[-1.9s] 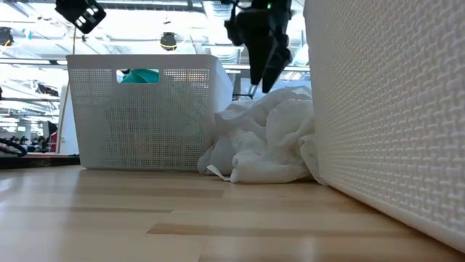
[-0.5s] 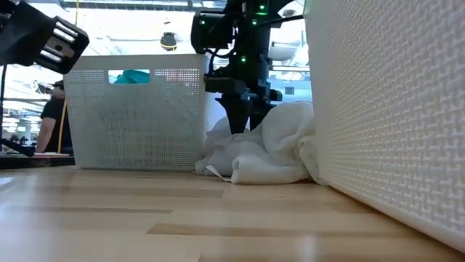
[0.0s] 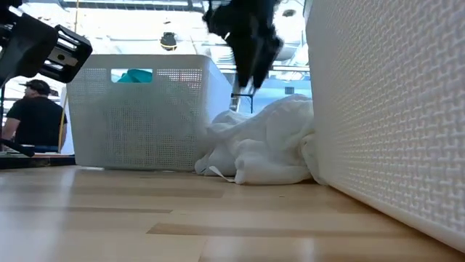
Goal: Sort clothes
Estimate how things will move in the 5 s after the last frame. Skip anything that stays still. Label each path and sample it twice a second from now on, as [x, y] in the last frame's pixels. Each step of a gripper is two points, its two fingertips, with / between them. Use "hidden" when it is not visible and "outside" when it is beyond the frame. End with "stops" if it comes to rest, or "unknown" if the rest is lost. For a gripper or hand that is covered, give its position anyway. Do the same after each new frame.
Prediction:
white garment: [264, 142] [264, 142] [265, 144] [266, 146] [269, 143] [266, 122] [260, 116] [256, 128] [253, 140] [249, 144] [246, 135]
left gripper: [0, 87]/[0, 69] [15, 89]/[0, 71] [18, 89]/[0, 71] [22, 89]/[0, 71] [33, 84]/[0, 67] [48, 85]/[0, 68] [56, 85]/[0, 68] [57, 86]/[0, 68] [59, 86]/[0, 68] [59, 86]/[0, 68] [66, 85]/[4, 68]
right gripper: [242, 88]/[256, 89] [248, 65]/[263, 66] [261, 103]/[275, 102] [273, 141]/[286, 138] [281, 135]/[290, 132] [280, 82]/[287, 80] [266, 75]/[273, 72] [249, 115]/[256, 112] [232, 155]/[239, 152] [216, 159]/[224, 156] [216, 127]/[224, 124]

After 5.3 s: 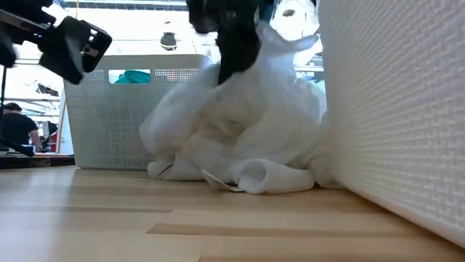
white garment: [246, 121] [236, 120] [232, 123] [235, 131] [236, 136] [229, 125] [222, 114] [190, 101] [168, 95] [203, 68] [241, 41]
white woven plastic basket: [404, 111] [404, 111] [404, 111] [404, 111] [404, 111] [402, 111] [401, 111] [400, 111] [400, 111] [395, 112] [387, 115]
left gripper: [78, 84]/[11, 67] [109, 70]/[63, 61] [131, 79]/[104, 80] [139, 121]/[129, 137] [145, 146]/[147, 173] [145, 103]/[143, 122] [145, 61]/[138, 71] [144, 26]/[135, 33] outside outside outside
right gripper: [219, 85]/[227, 82] [218, 85]/[225, 81] [216, 96]/[223, 91] [212, 123]/[220, 119] [208, 141]/[216, 137] [201, 116]/[209, 113] [193, 91]/[202, 88] [182, 53]/[191, 51] [178, 31]/[187, 29] outside outside

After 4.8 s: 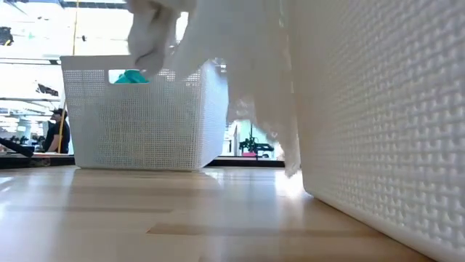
white garment: [236, 44] [248, 37] [259, 31] [269, 25] [272, 24] [275, 23] [273, 23] [265, 25] [257, 28] [253, 31] [253, 35]
white woven plastic basket: [387, 115] [387, 115] [387, 115] [387, 115] [387, 115] [387, 115] [386, 116] [381, 117] [377, 119] stops

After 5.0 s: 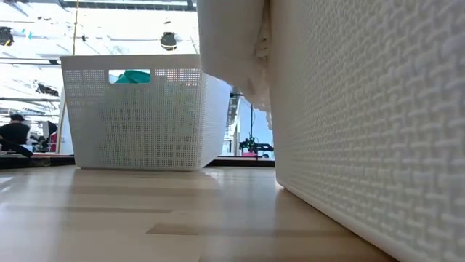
white garment: [253, 35] [253, 35] [255, 36] [256, 36] [257, 36] [260, 36] [259, 32] [237, 18] [209, 23] [191, 25] [190, 25]
white woven plastic basket: [375, 121] [375, 121] [376, 121] [377, 121] [377, 121] [379, 120] [378, 119] [363, 120] [348, 122] [339, 124] [339, 124]
left gripper: outside outside [173, 16]/[169, 21] [184, 23]/[176, 14] [207, 20]/[198, 5] [231, 8]/[222, 2] [248, 0]/[240, 3] outside outside outside outside

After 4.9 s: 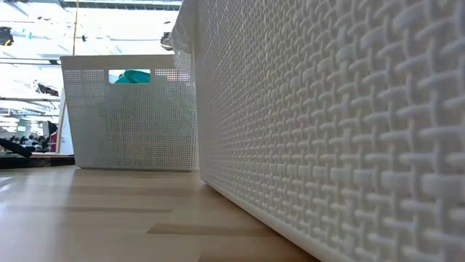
white garment: [190, 25] [190, 25] [190, 25] [190, 25] [190, 24] [188, 20] [186, 16] hidden hidden hidden hidden
white woven plastic basket: [339, 124] [339, 124] [339, 124] [339, 124] [339, 124] [339, 124] [339, 124] [339, 124] [335, 124] [327, 125] [319, 126]
left gripper: outside outside outside [160, 12]/[124, 9] [156, 17]/[119, 13] [153, 21]/[115, 17] [152, 22]/[114, 18] [151, 24]/[113, 19] [152, 23]/[114, 19] outside outside

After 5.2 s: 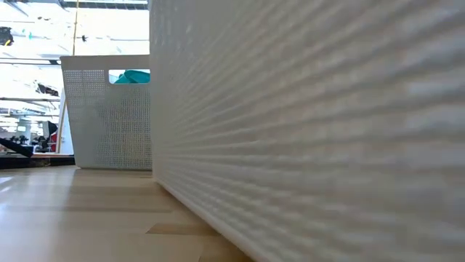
white woven plastic basket: [316, 126] [310, 119] [305, 113] [292, 116] [258, 128] [245, 131] [235, 131] stops

